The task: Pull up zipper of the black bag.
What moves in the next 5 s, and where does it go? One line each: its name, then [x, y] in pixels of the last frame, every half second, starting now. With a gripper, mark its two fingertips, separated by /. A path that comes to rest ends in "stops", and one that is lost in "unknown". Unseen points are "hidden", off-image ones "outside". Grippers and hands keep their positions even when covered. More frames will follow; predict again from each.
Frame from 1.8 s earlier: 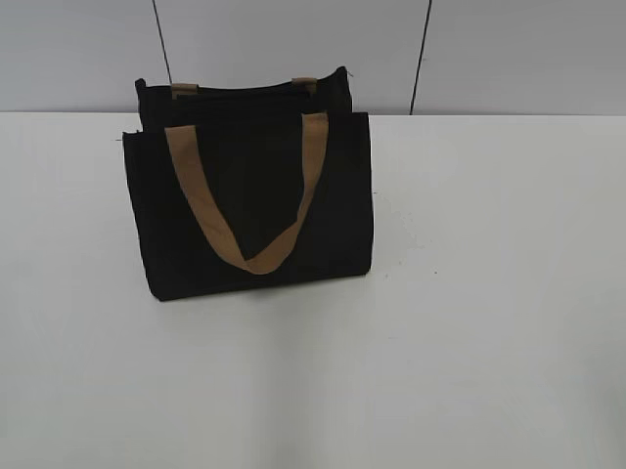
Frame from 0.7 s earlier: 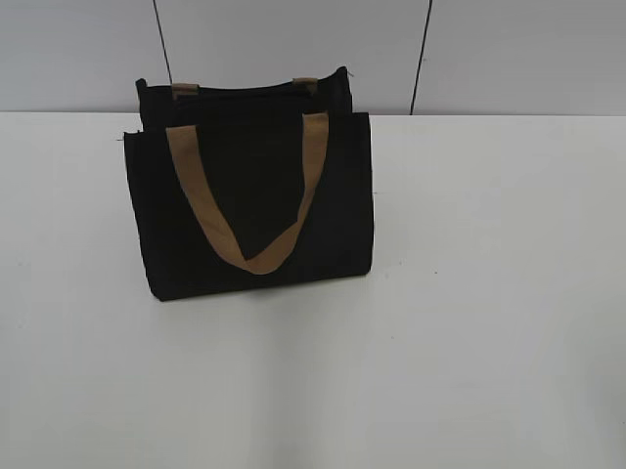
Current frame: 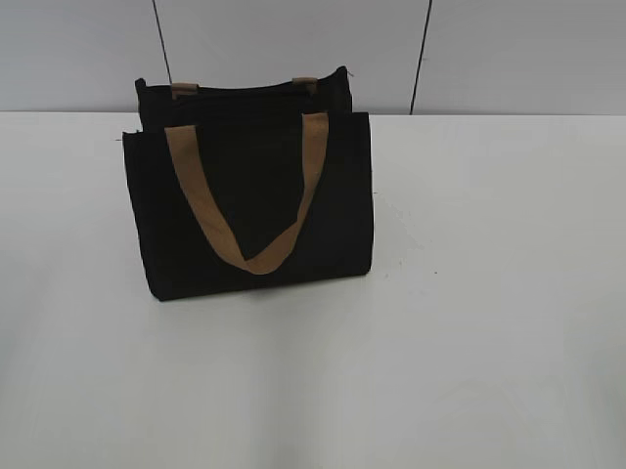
metal zipper pull with ring: hidden hidden hidden hidden hidden hidden [95, 96] [116, 95] [132, 96] [128, 98] [129, 88]
robot's left gripper: outside outside [54, 185]/[100, 197] [132, 213]/[159, 228] [166, 206]/[185, 220] [183, 213]/[184, 214] [135, 162]/[136, 162] [98, 100]/[99, 101] [84, 93]/[85, 94] [84, 75]/[85, 76] [72, 43]/[73, 44]

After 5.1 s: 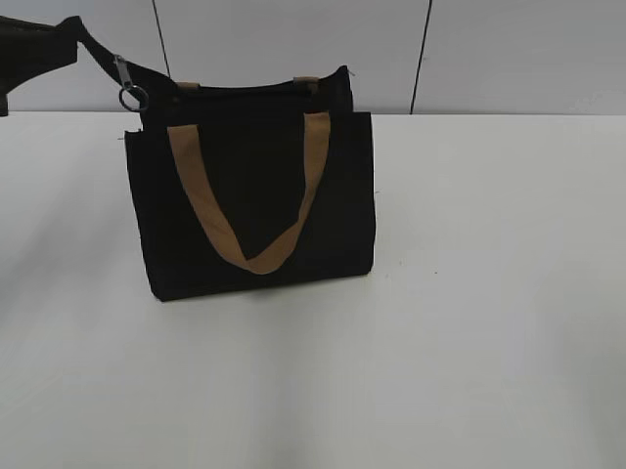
metal zipper pull with ring: [129, 85] [129, 85] [128, 84] [127, 83] [127, 82] [126, 82] [125, 79] [127, 80] [134, 75] [154, 76] [181, 80]
robot's left gripper: [71, 42]/[72, 44] [70, 43]/[71, 44] [70, 43]/[71, 44] [69, 43]/[71, 44] [69, 43]/[71, 44] [69, 43]/[71, 44] [69, 43]/[71, 44] [69, 43]/[71, 44] [58, 27]/[59, 28] stops
robot's right gripper: outside outside [510, 123]/[542, 87] [267, 114]/[292, 84] [146, 116]/[173, 89] [113, 128]/[142, 103] [123, 111]/[147, 95] [137, 100]/[139, 99] [141, 88]/[141, 88] [172, 86]/[172, 86] [217, 89]/[217, 89]

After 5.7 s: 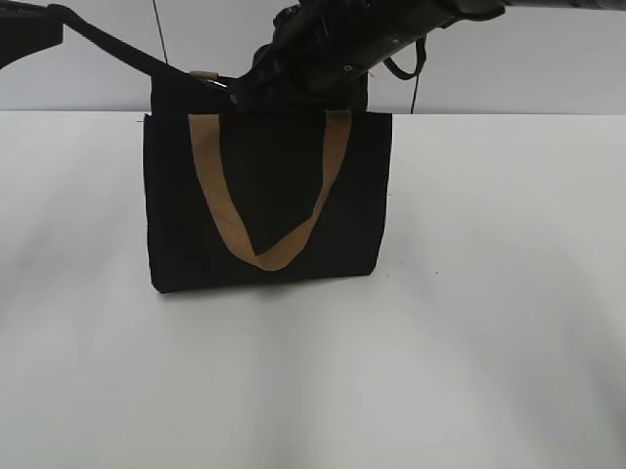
black tote bag with brown handles: [263, 181] [265, 180] [266, 180] [267, 180] [265, 180] [260, 185] [255, 189] stops
metal zipper pull with ring: [221, 87] [267, 85] [313, 84] [339, 84] [347, 86] [333, 92] [319, 99] stops
robot's left gripper: [53, 21]/[54, 22] [48, 20]/[49, 21] [48, 20]/[50, 21] [49, 20]/[51, 21] [49, 20]/[51, 21] [42, 24]/[45, 26] [25, 24]/[54, 42] outside outside/[14, 72] outside/[22, 71] outside/[27, 72]
robot's right gripper: [253, 106]/[253, 106] [274, 99]/[274, 99] [336, 81]/[336, 81] [377, 87]/[377, 87] [376, 88]/[377, 88] [376, 114]/[401, 100] [438, 160]/[461, 141] [467, 144]/[495, 125] [552, 105]/[592, 96] outside outside

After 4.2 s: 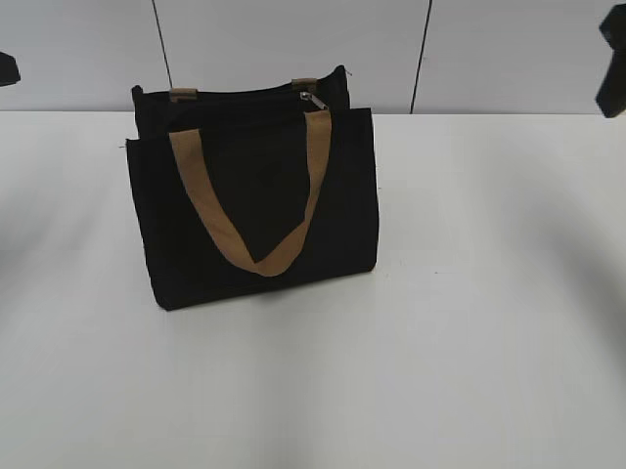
robot's left gripper: outside/[16, 71] outside/[25, 71] outside/[27, 72] outside/[28, 73] outside/[20, 53] outside/[18, 45] outside/[14, 34] outside outside outside outside
robot's right gripper: [604, 104]/outside outside outside stops

